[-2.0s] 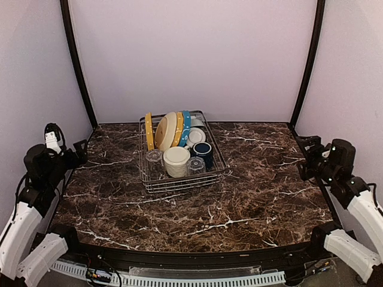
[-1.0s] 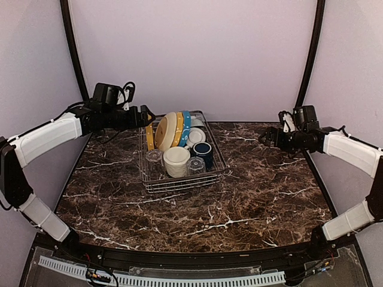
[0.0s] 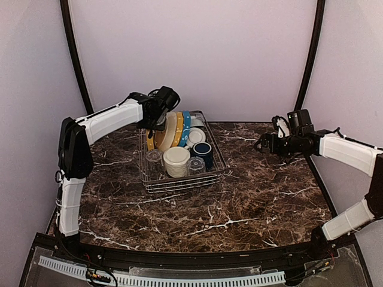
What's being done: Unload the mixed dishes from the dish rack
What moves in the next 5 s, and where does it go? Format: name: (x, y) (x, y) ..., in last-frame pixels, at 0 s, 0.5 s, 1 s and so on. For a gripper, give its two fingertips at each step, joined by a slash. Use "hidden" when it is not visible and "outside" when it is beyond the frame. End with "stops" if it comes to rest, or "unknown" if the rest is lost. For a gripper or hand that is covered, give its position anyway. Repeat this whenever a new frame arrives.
yellow polka-dot plate: (150, 132) (150, 132) (150, 132) (151, 132) (152, 131) (154, 124) (134, 124) (105, 127) (104, 143) (107, 148) (110, 154)
robot's left gripper: (142, 123)/(155, 124) (144, 122)/(153, 124) (145, 120)/(150, 121) (147, 116)/(152, 117) (149, 113)/(153, 114) (146, 100)/(151, 101) (126, 102)/(130, 102) (82, 122)/(85, 120) (86, 152)/(88, 149) (91, 153)/(92, 150) (92, 159)/(97, 150)

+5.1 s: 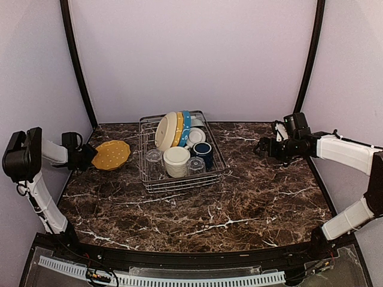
cream plate with bird pattern: (166, 132) (166, 132) (166, 132) (166, 132) (166, 132) (165, 132) (164, 132) (163, 132) (162, 132) (161, 131) (157, 130)
robot's left gripper: (90, 162)/(97, 151) (81, 162)/(95, 148) (99, 133)/(120, 126) (144, 123)/(167, 126) (160, 123)/(181, 127) (158, 124)/(176, 129) (152, 121)/(168, 126) (155, 124)/(168, 127) (157, 125)/(166, 127) (159, 124)/(166, 126) (159, 114)/(160, 114)

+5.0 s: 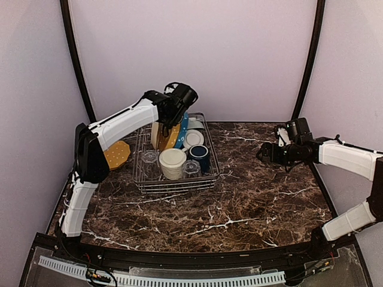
cream plate with bird pattern: (157, 130) (156, 132) (158, 135) (157, 135) (156, 135) (154, 130) (154, 127) (146, 124) (119, 128) (103, 136) (107, 142)
wire dish rack: (175, 155) (167, 157) stops
robot's left gripper: (160, 114)/(161, 114) (158, 115)/(160, 116) (160, 125)/(164, 127) (154, 124)/(157, 125) (156, 120)/(158, 121) (157, 112)/(158, 113) (154, 108)/(156, 109) (143, 105)/(145, 106) (100, 120)/(102, 119) (85, 140)/(86, 139) (90, 146)/(91, 145)

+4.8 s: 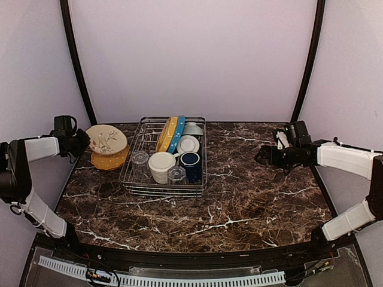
cream plate with bird pattern: (106, 140) (108, 146) (109, 152) stops
robot's left gripper: (88, 142)/(89, 141) (93, 150)/(94, 149) (93, 161)/(95, 157) (85, 165)/(94, 152) (94, 133)/(110, 124) (142, 126)/(161, 130) (163, 129)/(177, 135) (158, 138)/(172, 145) (152, 134)/(164, 141) (156, 142)/(171, 149) (152, 137)/(165, 143)

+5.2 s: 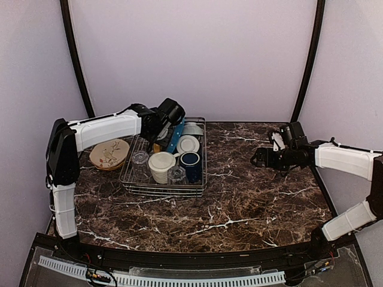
yellow polka-dot plate: (162, 135) (161, 135) (161, 134) (162, 134) (162, 126) (149, 111) (105, 115) (100, 144) (108, 145) (109, 148) (108, 152)
robot's left gripper: (148, 132)/(161, 137) (154, 126)/(163, 130) (157, 126)/(161, 127) (160, 124)/(164, 126) (164, 113)/(168, 115) (152, 92)/(157, 94) (87, 113)/(92, 112) (88, 146)/(90, 143) (96, 150)/(97, 147) (94, 158)/(98, 150) (86, 161)/(97, 147)
robot's right gripper: (251, 161)/(270, 164) (249, 160)/(269, 163) (249, 160)/(268, 163) (249, 160)/(268, 163) (249, 160)/(268, 163) (248, 160)/(268, 163) (246, 163)/(265, 166) (242, 163)/(262, 165) stops

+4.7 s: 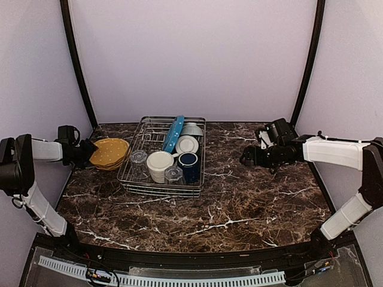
robot's left gripper: (89, 161)/(97, 148) (85, 155)/(98, 142) (107, 117)/(129, 116) (155, 118)/(178, 128) (174, 116)/(197, 125) (174, 126)/(189, 135) (174, 124)/(184, 130) (175, 125)/(181, 128) (173, 124)/(178, 127) (172, 124)/(177, 126) (175, 121)/(178, 123)

